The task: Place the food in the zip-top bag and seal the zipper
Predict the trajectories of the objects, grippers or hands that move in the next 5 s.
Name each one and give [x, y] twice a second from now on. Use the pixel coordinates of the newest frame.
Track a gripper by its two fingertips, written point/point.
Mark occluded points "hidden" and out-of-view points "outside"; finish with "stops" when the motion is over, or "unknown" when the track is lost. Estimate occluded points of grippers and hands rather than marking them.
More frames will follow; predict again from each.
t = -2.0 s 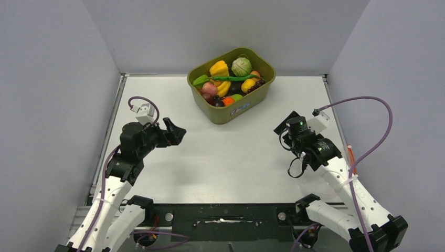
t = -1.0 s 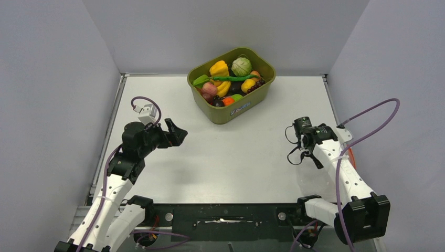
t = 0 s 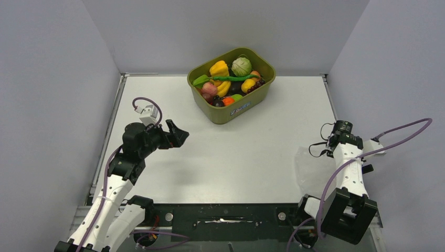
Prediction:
clear zip-top bag with orange zipper: [325, 170] [325, 170] [325, 170] [321, 166] [308, 155] [300, 144] [286, 140] [265, 138] [230, 144] [208, 153] [197, 158]
robot's left gripper: [172, 133]/[188, 133] [172, 134]/[188, 133] [174, 134]/[190, 134] [175, 135]/[190, 135] [175, 135]/[191, 135] [175, 135]/[191, 136] [175, 135]/[190, 135] [179, 133]/[191, 132] [185, 130]/[194, 127] [190, 134]/[197, 130] [195, 137]/[198, 133]
robot's right gripper: [348, 161]/[354, 177] [347, 161]/[353, 179] [352, 160]/[358, 180] [339, 154]/[349, 173] [330, 148]/[336, 156] [324, 145]/[325, 146] [305, 134]/[305, 134] [275, 131]/[275, 131] [240, 138]/[240, 138] [217, 142]/[217, 142] [204, 146]/[204, 145]

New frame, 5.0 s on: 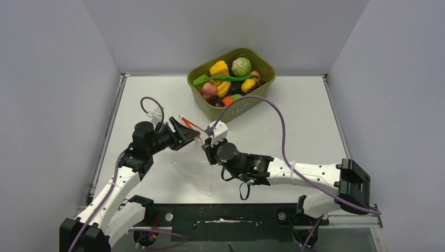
clear zip-top bag with orange zipper: [197, 158] [197, 156] [199, 158] [200, 159] [204, 158] [210, 144] [211, 132] [204, 132] [201, 132] [199, 132] [188, 132]
robot's left gripper: [194, 137]/[199, 133] [198, 136]/[198, 136] [201, 139]/[201, 139] [202, 141]/[202, 141] [203, 143]/[203, 143] [195, 128]/[200, 128] [190, 125]/[198, 124] [186, 128]/[191, 126] [186, 131]/[189, 131] [188, 129]/[188, 129] [173, 122]/[173, 122]
robot's right gripper: [205, 145]/[205, 145] [204, 145]/[210, 142] [211, 136]/[217, 134] [211, 140]/[216, 138] [224, 135]/[224, 135] [221, 129]/[221, 129] [213, 120]/[213, 120] [210, 120]/[210, 120] [207, 123]/[207, 123] [210, 122]/[210, 122] [212, 122]/[213, 122]

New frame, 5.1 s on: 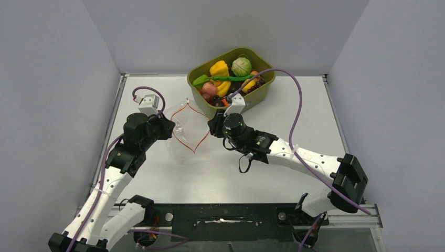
pink toy peach: [209, 90] [209, 90] [209, 90] [209, 90] [209, 90] [209, 89] [210, 88] [213, 86] [217, 87] [221, 94] [215, 104]
robot's left gripper: [174, 123]/[174, 123] [176, 131]/[176, 131] [179, 134]/[179, 134] [180, 135]/[180, 135] [180, 135]/[180, 135] [180, 135]/[180, 135] [180, 135]/[180, 135] [180, 135]/[180, 135] [180, 135]/[180, 135] [180, 133]/[180, 133] [182, 130]/[182, 130]
robot's right gripper: [211, 122]/[214, 121] [211, 99]/[227, 95] [216, 87]/[228, 82] [211, 88]/[223, 82] [205, 91]/[218, 84] [205, 89]/[214, 84] [206, 90]/[214, 86] [210, 87]/[219, 82] [216, 87]/[225, 82] [222, 87]/[232, 83] [207, 111]/[218, 106]

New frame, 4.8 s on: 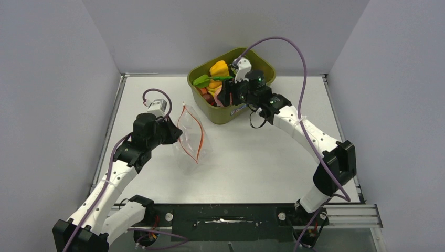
clear zip-top bag with orange zipper: [191, 139] [190, 140] [184, 144] [182, 144] [185, 142] [188, 141] [190, 139] [192, 137] stops
pink toy peach: [222, 97] [206, 114] [201, 126] [197, 140] [195, 145] [195, 146] [195, 147] stops
robot's left gripper: [181, 131]/[181, 131] [183, 130]/[183, 130] [185, 130]/[185, 130] [188, 129]/[188, 129] [187, 130]/[187, 130] [184, 131]/[184, 131] [170, 129]/[170, 129] [178, 136]/[178, 136] [181, 138]/[181, 138] stops
robot's right gripper: [219, 97]/[229, 93] [203, 114]/[213, 109] [192, 130]/[202, 125] [194, 131]/[206, 126] [199, 130]/[210, 125] [202, 137]/[202, 137] [195, 129]/[195, 129] [195, 131]/[201, 128] [209, 105]/[218, 99] [218, 90]/[225, 84] [219, 87]/[224, 80]

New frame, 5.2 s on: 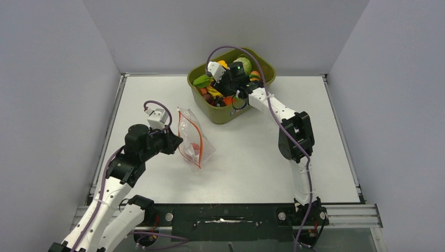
long green chili pepper: [234, 78] [234, 78] [234, 78] [234, 79] [234, 79] [231, 76] [223, 75] [211, 89] [206, 100] [204, 107] [203, 109]
robot's left gripper: [182, 138]/[182, 138] [182, 139]/[182, 139] [183, 139]/[183, 139] [183, 139]/[183, 139] [183, 139]/[183, 139] [183, 139]/[183, 139] [182, 139]/[182, 139] [183, 139]/[183, 139] [187, 135]/[187, 135] [191, 132]/[191, 132] [191, 130]/[191, 130]
robot's right gripper: [220, 87]/[223, 80] [219, 83]/[222, 77] [217, 82]/[220, 76] [219, 78]/[220, 74] [219, 77]/[221, 74] [217, 72]/[219, 69] [215, 69]/[217, 66] [205, 86]/[207, 83] [202, 100]/[204, 96] [200, 108]/[202, 104] [202, 104]/[204, 102]

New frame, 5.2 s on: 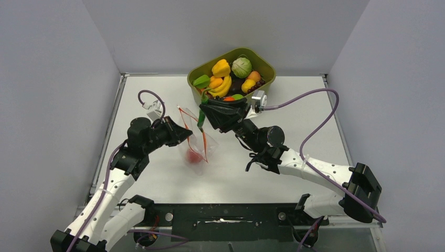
clear zip-top bag with orange zipper: [196, 141] [196, 141] [197, 141] [195, 145] [194, 146] [194, 143] [193, 143] [195, 142] [198, 138] [202, 135] [205, 132]
pink toy peach: [194, 156] [194, 156] [195, 154] [197, 160] [197, 163] [196, 162] [194, 161] [194, 159] [203, 155] [214, 149] [222, 145]
long green chili pepper: [203, 111] [200, 113] [199, 120] [200, 132] [200, 135] [198, 134] [197, 135] [199, 134] [200, 130] [201, 126] [202, 123]
robot's right gripper: [202, 103]/[204, 101] [199, 103]/[201, 101] [196, 110]/[199, 109] [196, 126]/[199, 125] [198, 128]/[201, 126] [198, 133]/[202, 131] [197, 135]/[204, 132] [207, 121]/[215, 117] [203, 129]/[210, 125] [206, 126]/[206, 126] [209, 121]/[209, 121]

